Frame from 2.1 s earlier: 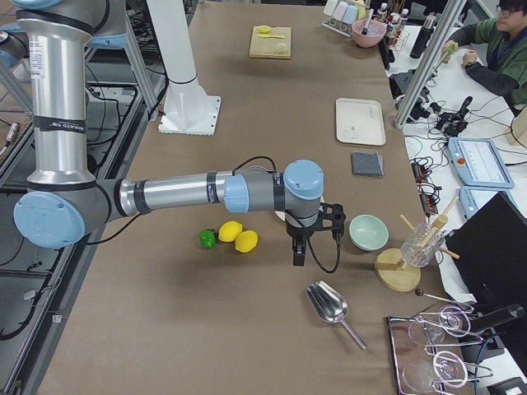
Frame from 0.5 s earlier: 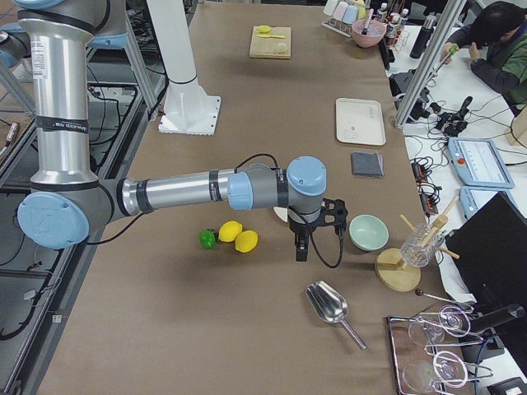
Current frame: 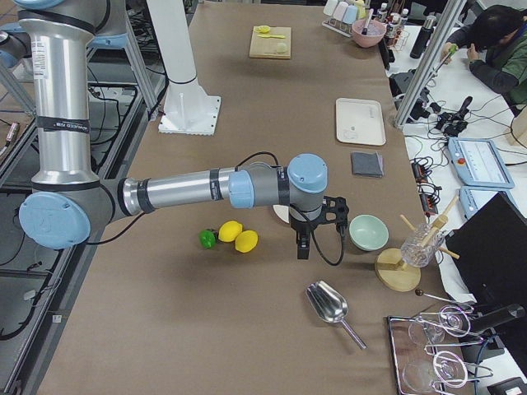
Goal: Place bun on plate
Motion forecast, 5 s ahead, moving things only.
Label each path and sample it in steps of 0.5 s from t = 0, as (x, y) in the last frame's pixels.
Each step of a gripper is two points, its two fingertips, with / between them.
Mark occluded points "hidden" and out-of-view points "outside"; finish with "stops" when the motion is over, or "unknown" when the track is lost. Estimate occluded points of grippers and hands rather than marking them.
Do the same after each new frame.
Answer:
robot's left gripper: outside outside outside outside outside outside outside/(299, 5) stops
robot's right gripper: (302, 227)/(302, 255) (304, 224)/(304, 252) (304, 223)/(304, 251) (303, 222)/(303, 250) (305, 215)/(307, 242) (310, 205)/(313, 231) (310, 205)/(315, 230) (314, 209)/(319, 232) (311, 213)/(315, 236) (306, 213)/(308, 235) (303, 216)/(305, 235)

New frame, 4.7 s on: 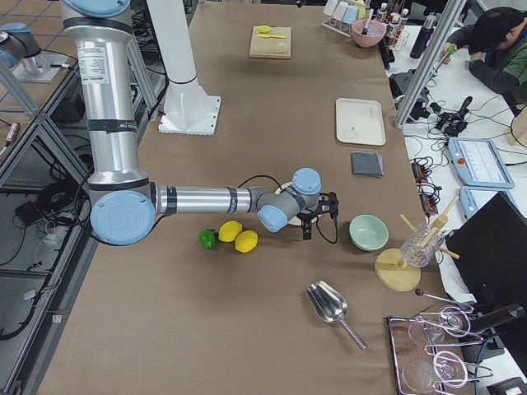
round cream plate: (296, 205) (297, 205) (298, 203) (302, 182) (306, 161) (306, 141) (301, 124) (296, 109) (294, 111) (292, 113) (290, 114)
robot's left gripper: (302, 1)/(299, 7) (302, 1)/(299, 7) (302, 2)/(299, 7) (302, 2)/(299, 7) (301, 3)/(299, 8) (300, 15)/(300, 20) (298, 27)/(298, 32) (298, 29)/(298, 34) (296, 31)/(296, 37) (294, 34)/(294, 40) (288, 34)/(287, 41)
robot's right gripper: (305, 214)/(306, 236) (303, 216)/(304, 235) (304, 226)/(304, 228) (307, 219)/(307, 220) (315, 189)/(316, 190) (312, 153)/(311, 154) (301, 128)/(301, 129) (292, 121)/(292, 122) (288, 123)/(288, 124) (288, 121)/(288, 126) (295, 109)/(293, 125)

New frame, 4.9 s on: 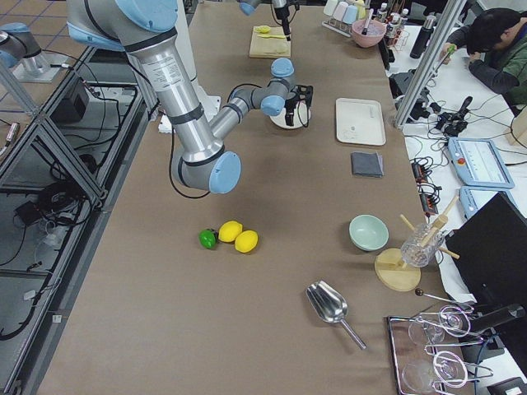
small pale bun: (282, 48) (282, 48) (282, 48) (283, 47) (285, 46) (287, 46) (300, 53) (309, 62) (299, 82) (294, 92) (289, 103)
robot's left gripper: (289, 34)/(289, 40) (282, 37)/(282, 45) (280, 41)/(279, 47) (280, 44)/(280, 47) (281, 45)/(281, 48) (286, 43)/(286, 45) (303, 48)/(303, 50) (307, 61)/(307, 63) (296, 82)/(296, 84) (290, 100)/(289, 103) (285, 108)/(285, 111)
robot's right gripper: (293, 111)/(291, 125) (303, 105)/(300, 122) (307, 102)/(304, 120) (312, 104)/(309, 122) (321, 115)/(319, 133) (325, 156)/(327, 175) (312, 194)/(315, 216) (298, 221)/(300, 247) (290, 237)/(292, 264) stops

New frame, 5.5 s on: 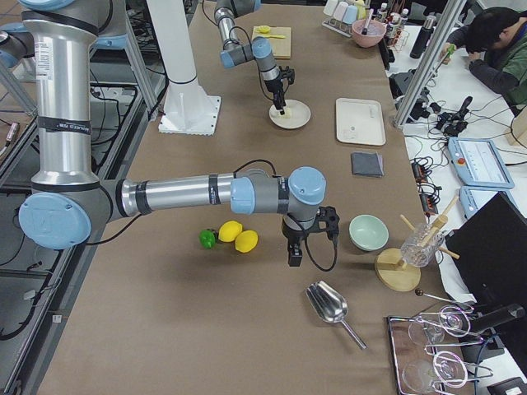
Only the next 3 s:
robot's left gripper: (283, 108)/(282, 114) (298, 87)/(296, 97) (324, 55)/(324, 65) (331, 30)/(331, 40) outside/(328, 9) outside outside

